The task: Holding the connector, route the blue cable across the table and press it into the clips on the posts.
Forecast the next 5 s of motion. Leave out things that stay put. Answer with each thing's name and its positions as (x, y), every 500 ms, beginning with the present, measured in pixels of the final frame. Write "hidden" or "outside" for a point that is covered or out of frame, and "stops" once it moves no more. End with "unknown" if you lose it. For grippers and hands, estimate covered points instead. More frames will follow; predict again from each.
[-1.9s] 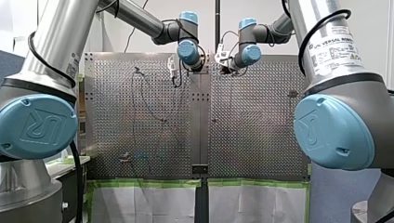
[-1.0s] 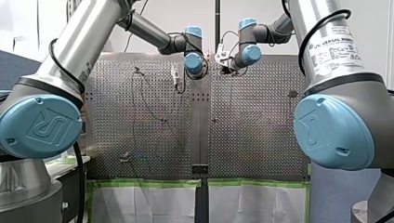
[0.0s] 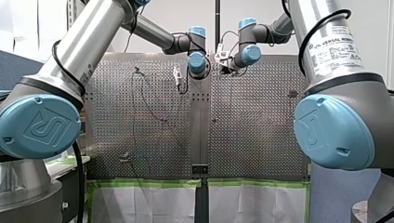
blue cable with connector: (159, 115) (159, 115) (159, 115) (160, 114) (162, 113) (164, 112) (166, 110) (167, 110) (168, 109) stops
robot's left gripper: (200, 73) (196, 78) (199, 80) (197, 90) (199, 107) (198, 130) (202, 123) (205, 126) (204, 124) (204, 119) (205, 124)
robot's right gripper: (223, 70) (222, 72) (223, 81) (225, 86) (230, 99) (230, 112) (235, 117) (237, 118) (241, 121) (246, 119) (250, 117)

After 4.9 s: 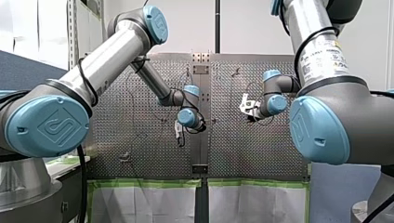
robot's left gripper: (204, 125) (205, 125) (206, 123) (209, 119) (223, 117) (226, 114) (227, 115) (228, 118) (230, 118) stops

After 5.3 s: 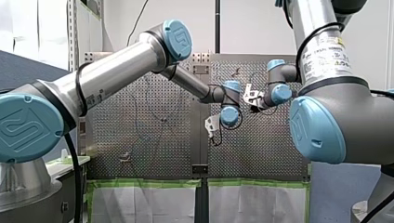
blue cable with connector: (172, 107) (172, 106) (174, 103) (175, 102) stops
robot's left gripper: (231, 120) (232, 104) (231, 87) (229, 80) (230, 73) (226, 74) (226, 78) (229, 80) (229, 82) (232, 69) (219, 56)
robot's right gripper: (252, 108) (252, 95) (251, 77) (252, 69) (254, 65) (255, 67) (259, 68) (259, 69) (258, 69) stops

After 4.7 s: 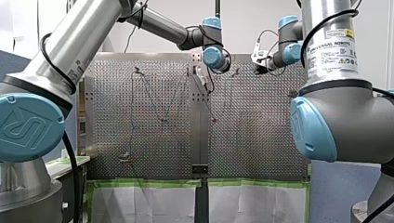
robot's left gripper: (226, 64) (215, 51) (210, 63) (208, 73) (204, 84) (196, 103) (182, 115) (170, 123) (159, 136) (156, 140) (156, 140)

